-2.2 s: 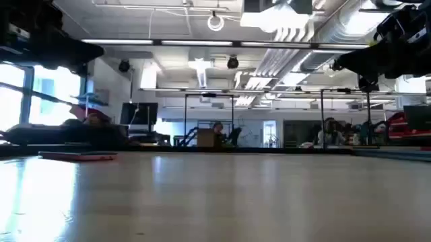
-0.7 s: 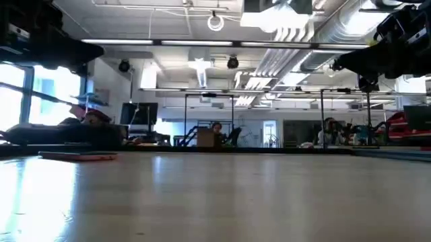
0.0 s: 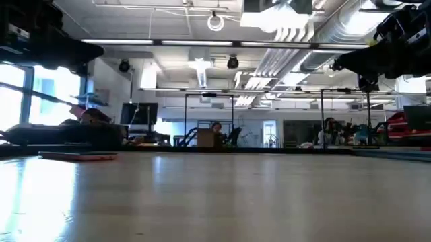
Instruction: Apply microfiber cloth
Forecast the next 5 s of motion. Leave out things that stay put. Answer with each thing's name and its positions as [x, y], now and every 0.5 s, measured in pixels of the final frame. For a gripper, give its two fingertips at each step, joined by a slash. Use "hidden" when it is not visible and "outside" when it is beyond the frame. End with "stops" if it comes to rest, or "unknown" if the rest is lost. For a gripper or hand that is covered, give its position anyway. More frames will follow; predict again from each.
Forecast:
left gripper: [104, 52]/[102, 49] [108, 42]/[106, 38] [117, 42]/[115, 39] [127, 45]/[125, 41] [135, 46]/[134, 42] [136, 38]/[134, 35] [143, 44]/[141, 36] [144, 61]/[144, 50] [112, 98]/[114, 90] [97, 131]/[100, 127] [115, 147]/[120, 144]
right gripper: [332, 69]/[334, 65] [332, 69]/[334, 65] [333, 58]/[335, 53] [334, 45]/[335, 39] [332, 36]/[333, 29] [317, 40]/[318, 31] [287, 49]/[287, 39] [254, 63]/[252, 53] [244, 83]/[241, 75] [241, 98]/[236, 91] [239, 109]/[234, 102]

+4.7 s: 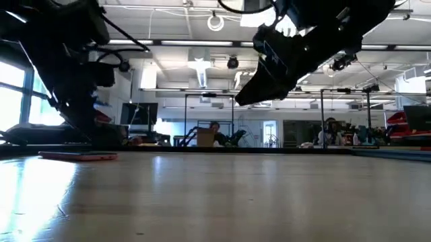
smartphone in pink case: [78, 156] [78, 156] [78, 156] [121, 157] [123, 157] [125, 157] [134, 157] [143, 157] [164, 158] [152, 157] [152, 157]
left gripper: [94, 144]/[98, 141] [129, 149]/[134, 146] [82, 153]/[87, 151] [122, 141]/[127, 135] [81, 151]/[85, 146] [96, 157]/[102, 146] [101, 158]/[105, 146] [106, 159]/[108, 145] [154, 152]/[158, 145] [138, 149]/[141, 136] [109, 160]/[114, 147]
right gripper: [240, 106]/[235, 99] [238, 111]/[233, 104] [236, 108]/[230, 100] [233, 107]/[227, 99] [228, 118]/[223, 112] [218, 121]/[215, 117] [225, 130]/[222, 126] [232, 138]/[229, 134] [218, 149]/[215, 140] [213, 152]/[211, 143] [209, 151]/[207, 140]

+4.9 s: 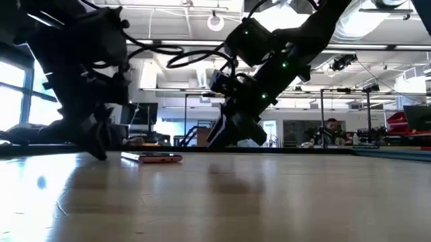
smartphone in pink case: [152, 157] [156, 157] [174, 158] [188, 159] [184, 159] [175, 159] [190, 131] [206, 103] [219, 74] [224, 39] [224, 21]
left gripper: [104, 160]/[110, 147] [127, 159]/[132, 147] [131, 134]/[139, 124] [171, 153]/[174, 141] [171, 138]/[177, 125] [147, 159]/[162, 144] [149, 140]/[160, 126] [152, 121]/[158, 108] [157, 93]/[159, 82] [173, 33]/[169, 23] [183, 7]/[177, 0]
right gripper: [208, 149]/[207, 141] [211, 158]/[206, 139] [211, 160]/[205, 138] [213, 158]/[202, 139] [215, 163]/[205, 138] [207, 163]/[198, 139] [207, 132]/[202, 114] [206, 101]/[206, 89] [207, 67]/[210, 60] [213, 20]/[217, 17] outside

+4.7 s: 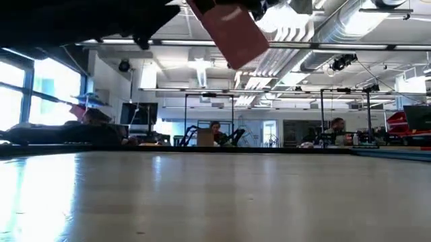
smartphone in pink case: [226, 25] [222, 18] [218, 11] [215, 7] [213, 3] [186, 19] [164, 58] [165, 57] [173, 40] [174, 37] [174, 36]
left gripper: [179, 9]/[172, 0] [186, 5]/[179, 0] [194, 2]/[186, 0] [199, 0]/[193, 0] [201, 0]/[197, 0] [183, 0]/[180, 0] [176, 24]/[173, 18] [178, 22]/[175, 18] [182, 4]/[180, 0] [182, 2]/[179, 0] [182, 0]/[179, 0]
right gripper: [216, 1]/[220, 0] outside outside outside outside [226, 3]/[227, 0] [266, 9]/[266, 0] [352, 6]/[352, 0] outside outside outside

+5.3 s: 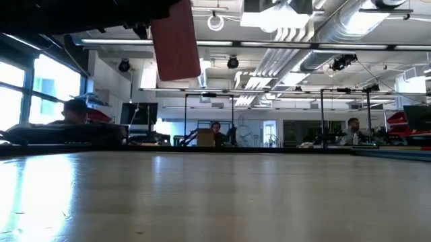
smartphone in pink case: [174, 36] [174, 35] [174, 37] [171, 54] [167, 68] [166, 70] [166, 68] [167, 67] [171, 63] [188, 63] [191, 68]
aerosol spray can with straw: hidden hidden hidden [371, 82] [330, 86] [294, 89] [286, 90] [282, 91] [282, 92] [285, 91] [286, 90]
left gripper: [181, 0]/[178, 0] [181, 0]/[178, 0] [182, 1]/[179, 0] [183, 20]/[180, 17] [181, 38]/[178, 34] [179, 41]/[176, 37] [179, 39]/[176, 35] [179, 38]/[176, 33] [183, 33]/[180, 29] [201, 32]/[198, 28] [204, 37]/[201, 33]
right gripper: outside outside outside [367, 16]/[377, 11] [327, 18]/[336, 13] [291, 17]/[301, 13] [281, 12]/[294, 10] [274, 6]/[291, 7] [272, 2]/[294, 8] [273, 1]/[299, 4] [273, 1]/[300, 0]

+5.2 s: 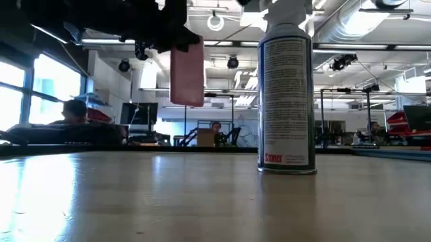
smartphone in pink case: [187, 70] [180, 68] [181, 68] [182, 69] [183, 70] [185, 76] [188, 79] [199, 76] [201, 59] [209, 52] [220, 71]
aerosol spray can with straw: [286, 90] [286, 90] [286, 90] [287, 90] [292, 90] [294, 90] [299, 89] [298, 90] [295, 90] stops
left gripper: [200, 40]/[197, 36] [193, 37]/[191, 33] [193, 37]/[191, 33] [193, 39]/[191, 35] [194, 40]/[191, 36] [193, 46]/[192, 41] [189, 54]/[189, 49] [194, 57]/[196, 52] [195, 40]/[198, 35] [204, 31]/[206, 26] [215, 49]/[217, 44]
right gripper: [273, 1]/[300, 0] [271, 5]/[297, 0] [271, 6]/[296, 2] [271, 7]/[296, 5] [276, 8]/[298, 7] [278, 8]/[300, 6] stops

